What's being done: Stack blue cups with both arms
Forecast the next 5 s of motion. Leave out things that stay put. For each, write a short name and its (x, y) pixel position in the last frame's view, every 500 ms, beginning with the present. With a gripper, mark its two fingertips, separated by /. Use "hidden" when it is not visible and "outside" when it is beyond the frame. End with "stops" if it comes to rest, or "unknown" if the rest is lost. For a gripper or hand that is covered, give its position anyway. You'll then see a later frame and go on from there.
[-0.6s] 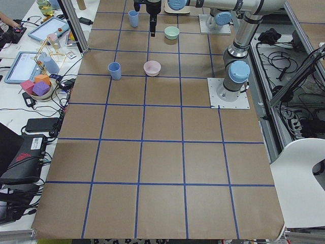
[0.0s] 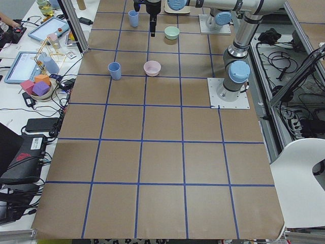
blue cup: (115, 71) (115, 71) (115, 71) (115, 71) (115, 71) (117, 65) (124, 49) (131, 47) (139, 45) (142, 45) (142, 45)
right gripper: (153, 37)/(153, 34) (137, 44)/(137, 41) (122, 51)/(122, 48) (119, 57)/(119, 54) (115, 63)/(116, 60) (115, 61)/(116, 58) (123, 44)/(123, 41) (130, 40)/(130, 37) (137, 37)/(137, 33) (142, 36)/(142, 32) (146, 36)/(146, 33)

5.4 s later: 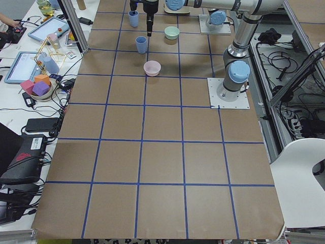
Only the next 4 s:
blue cup: (134, 18) (134, 18) (133, 15) (135, 19) (138, 23) (141, 28) (141, 32) (142, 35) (141, 37)
left gripper: (134, 15)/(134, 12) (134, 14)/(134, 12) (133, 12)/(133, 10) (135, 15)/(135, 13) (138, 19)/(138, 17) (141, 23)/(141, 21) (141, 27)/(141, 25) (142, 26)/(142, 24) (145, 23)/(145, 20)

